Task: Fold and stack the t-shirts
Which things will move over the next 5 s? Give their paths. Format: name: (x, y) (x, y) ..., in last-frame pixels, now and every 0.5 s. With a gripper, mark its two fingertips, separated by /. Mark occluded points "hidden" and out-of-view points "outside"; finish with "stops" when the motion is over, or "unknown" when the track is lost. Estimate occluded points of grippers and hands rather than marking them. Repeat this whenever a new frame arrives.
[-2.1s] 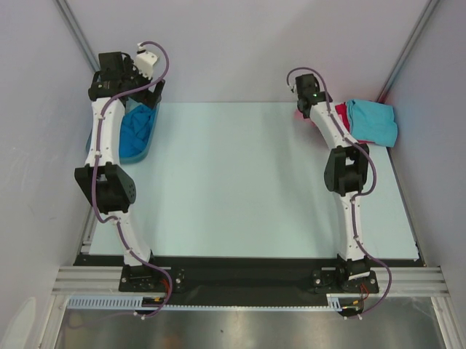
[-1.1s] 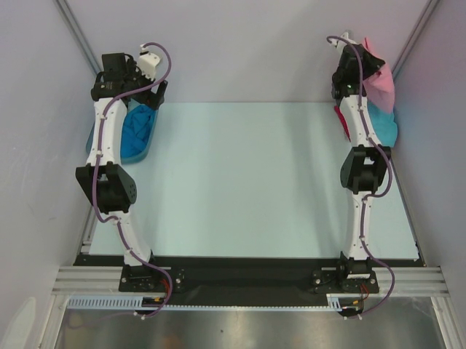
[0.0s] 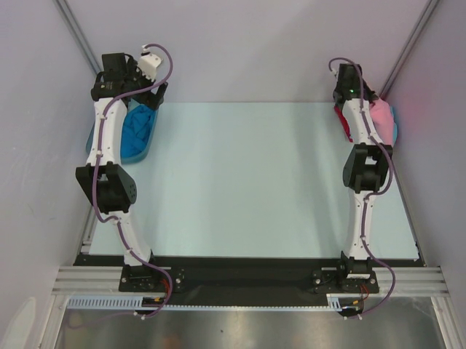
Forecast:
pink t-shirt: (375, 121) (371, 121) (378, 109) (385, 96) (392, 85) (396, 82) (389, 97) (362, 109) (358, 111) (358, 113) (355, 116)
robot's left gripper: (143, 86)/(163, 101) (143, 88)/(163, 102) (144, 88)/(164, 102) (145, 88)/(165, 102) (146, 89)/(166, 103) (151, 91)/(170, 105) (159, 89)/(178, 104) (159, 89)/(178, 105) (158, 94)/(176, 109) (158, 94)/(176, 110) (158, 102)/(176, 118)
robot's right gripper: (377, 98)/(377, 98) (363, 103)/(363, 103) (404, 77)/(404, 77) (411, 75)/(411, 75) (401, 65)/(401, 65) (406, 64)/(406, 64) (403, 78)/(403, 78) (340, 104)/(340, 104) (338, 123)/(338, 123) (339, 133)/(356, 118) (324, 112)/(343, 99)

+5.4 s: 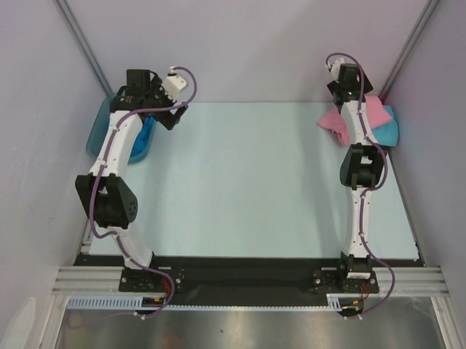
pink t-shirt: (354, 119) (355, 120) (359, 118) (363, 116) (366, 118) (366, 118) (363, 118) (364, 117) (367, 115) stops
robot's left gripper: (162, 103)/(179, 121) (161, 96)/(177, 117) (163, 95)/(179, 116) (168, 92)/(183, 114) (170, 92)/(185, 114) (172, 94)/(187, 116) (172, 89)/(187, 111) (177, 90)/(192, 112) stops
robot's right gripper: (349, 97)/(368, 86) (356, 109)/(375, 100) (376, 111)/(393, 105) (381, 117)/(396, 112) (388, 123)/(403, 118) (390, 122)/(407, 116) (403, 78)/(421, 75) (324, 74)/(324, 74) (325, 111)/(325, 111) (323, 121)/(323, 121) (337, 118)/(337, 118)

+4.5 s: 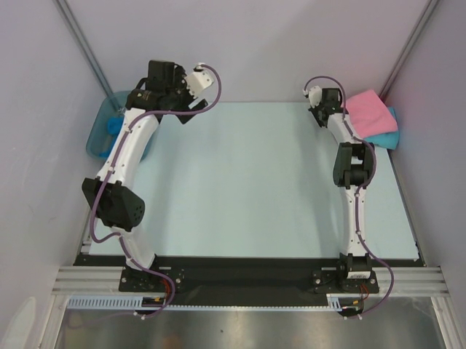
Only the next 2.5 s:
robot's left gripper: (178, 91)/(193, 112) (180, 91)/(195, 113) (186, 92)/(201, 114) (188, 96)/(202, 118) (172, 98)/(189, 119) (172, 116)/(192, 132)
robot's right gripper: (323, 120)/(323, 120) (336, 118)/(336, 118) (349, 118)/(349, 118) (345, 122)/(357, 116) (297, 124)/(314, 112) (319, 111)/(342, 100)

